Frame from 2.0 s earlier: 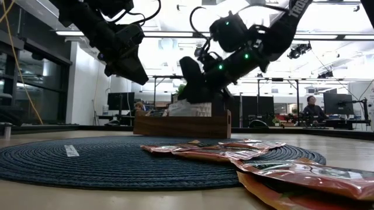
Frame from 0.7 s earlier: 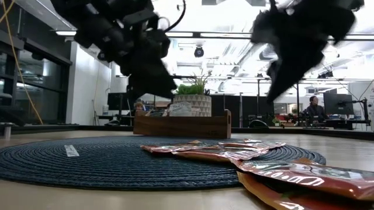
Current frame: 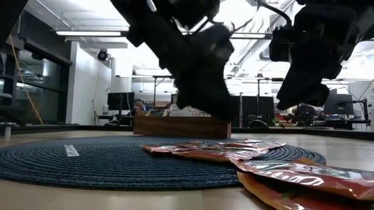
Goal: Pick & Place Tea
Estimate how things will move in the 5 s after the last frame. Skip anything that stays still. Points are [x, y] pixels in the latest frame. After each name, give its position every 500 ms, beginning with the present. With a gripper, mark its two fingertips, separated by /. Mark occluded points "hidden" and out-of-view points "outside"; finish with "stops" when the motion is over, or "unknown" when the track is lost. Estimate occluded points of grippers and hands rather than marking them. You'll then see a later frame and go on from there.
robot's left gripper: [231, 119]/[237, 114] [233, 131]/[240, 127] [230, 132]/[237, 128] [231, 132]/[237, 129] [230, 150]/[237, 147] [228, 152]/[235, 151] [227, 153]/[234, 152] [227, 153]/[234, 152] [228, 153]/[235, 151] [229, 152]/[236, 151] [229, 146]/[236, 144]
robot's right gripper: [278, 98]/[278, 107] [271, 99]/[271, 107] [271, 97]/[274, 108] [270, 110]/[274, 120] [263, 113]/[268, 123] [274, 129]/[280, 139] [271, 136]/[277, 147] [272, 137]/[279, 148] [271, 133]/[277, 144] [271, 139]/[272, 139] [273, 141]/[273, 141]

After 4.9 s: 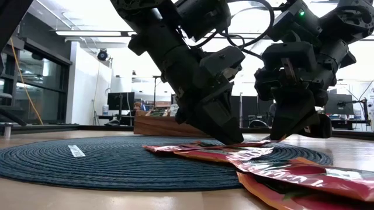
red tea packet: [254, 142] [255, 144] [253, 116] [230, 79] [213, 101] [214, 108] [214, 112] [214, 117] stops
robot's left gripper: [229, 148]/[236, 146] [227, 128]/[232, 126] [202, 105]/[206, 103] [188, 96]/[191, 88] [176, 100]/[178, 91] [177, 98]/[180, 88] [181, 94]/[183, 84] [180, 94]/[183, 84] [164, 98]/[167, 85] [147, 106]/[153, 91] [139, 144]/[147, 136]
robot's right gripper: [273, 141]/[273, 141] [272, 141]/[272, 141] [263, 100]/[263, 100] [238, 67]/[238, 67] [218, 88]/[218, 88] [220, 96]/[220, 96] [219, 98]/[219, 98] [220, 98]/[221, 99] [221, 75]/[222, 78] [202, 67]/[204, 73] [207, 84]/[212, 90]

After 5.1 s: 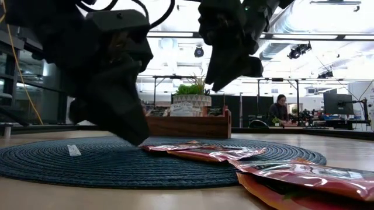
red tea packet: [177, 147] [182, 146] [187, 145] [191, 145] [191, 145] [192, 144] [193, 142] [193, 143] [200, 124] [216, 98] [228, 79]
red tea packet: [217, 153] [222, 154] [227, 154] [230, 154] [230, 154] [229, 152] [228, 149] [225, 153] stops
round blue woven placemat: [155, 162] [158, 163] [161, 163] [163, 163] [163, 163] [163, 163] [163, 163] [163, 163] [160, 163] stops
robot's left gripper: [140, 143]/[147, 137] [149, 143]/[156, 137] [153, 159]/[160, 154] [153, 159]/[159, 156] [152, 160]/[159, 157] [152, 160]/[158, 157] [152, 161]/[158, 158] [150, 162]/[156, 160] [148, 145]/[152, 142] [157, 105]/[160, 100] [180, 95]/[186, 86]
robot's right gripper: [208, 84]/[213, 90] [218, 90]/[225, 96] [216, 115]/[226, 121] [209, 120]/[220, 128] [203, 131]/[221, 142] [193, 133]/[211, 149] [193, 132]/[208, 146] [199, 140]/[202, 142] [201, 113]/[201, 113] [218, 75]/[218, 75] [224, 62]/[224, 62]

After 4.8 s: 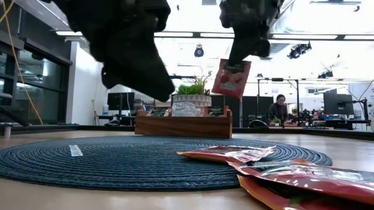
red tea packet: [231, 78] [223, 79] [221, 89] [220, 99] [219, 109] [218, 113] [218, 117] [217, 120] [217, 120] hidden hidden
red tea packet: [228, 154] [228, 154] [228, 154] [228, 154] [228, 154] [228, 154] [228, 154] [228, 154] [233, 154] [248, 155] [247, 155]
robot's left gripper: [167, 100]/[173, 92] [187, 93]/[194, 83] [187, 94]/[195, 83] [187, 94]/[196, 83] [186, 94]/[195, 83] [184, 96]/[193, 85] [186, 99]/[194, 87] [191, 110]/[201, 91] [188, 141]/[199, 128] [221, 123]/[236, 116] [213, 148]/[226, 146]
robot's right gripper: [229, 65]/[229, 65] [222, 66]/[222, 66] [217, 85]/[217, 85] [216, 94]/[216, 94] [216, 98]/[216, 98] [216, 97]/[216, 98] [231, 80]/[232, 82] [242, 89]/[243, 94] [247, 89]/[247, 97] [256, 81]/[255, 90] [263, 80]/[262, 90]

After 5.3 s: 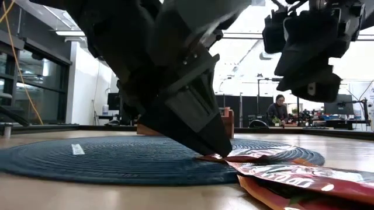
red tea packet: [247, 155] [244, 153] [244, 153] [244, 150] [245, 150] [246, 151] [243, 147] [252, 120] [246, 83] [223, 69] [216, 96]
robot's left gripper: [211, 157]/[224, 155] [207, 156]/[220, 156] [207, 156]/[220, 157] [207, 157]/[220, 157] [207, 159]/[220, 159] [213, 140]/[226, 139] [187, 101]/[193, 103] [144, 98]/[149, 98] [140, 98]/[144, 86] [138, 83]/[138, 71] [141, 89]/[140, 80]
robot's right gripper: [275, 77]/[277, 89] [281, 128]/[286, 141] [269, 131]/[278, 155] [260, 134]/[265, 148] [260, 142]/[260, 142] [265, 149]/[265, 149] [263, 148]/[263, 148] [264, 107]/[264, 107] [259, 71]/[259, 71] [230, 60]/[230, 60] [221, 86]/[221, 86]

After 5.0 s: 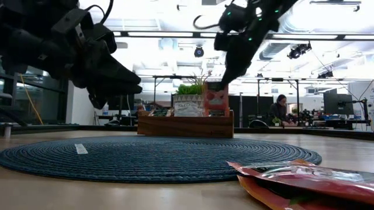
red tea packet: [216, 96] [216, 103] [217, 115] [217, 120] [217, 120] [217, 120] [217, 120] [217, 120] hidden hidden hidden
red tea packet: [310, 178] [310, 178] [310, 178] [310, 178] [310, 178] [310, 178] [310, 178] [310, 178] [308, 179] [299, 182] [297, 179]
robot's left gripper: [141, 89]/[140, 80] [140, 91]/[138, 83] [138, 93]/[137, 84] [153, 84]/[151, 74] [159, 59]/[155, 45] [180, 41]/[171, 8] outside [361, 94]/outside [336, 165]/outside [292, 192]/[331, 199] [279, 196]/[309, 208]
robot's right gripper: [221, 86]/[221, 86] [220, 94]/[220, 94] [220, 93]/[220, 94] [226, 76]/[226, 77] [248, 67]/[247, 71] [282, 66]/[280, 74] [310, 64]/[303, 72] [328, 66]/[317, 75] [329, 65]/[319, 74] [341, 59]/[333, 73] [340, 134]/[338, 147]

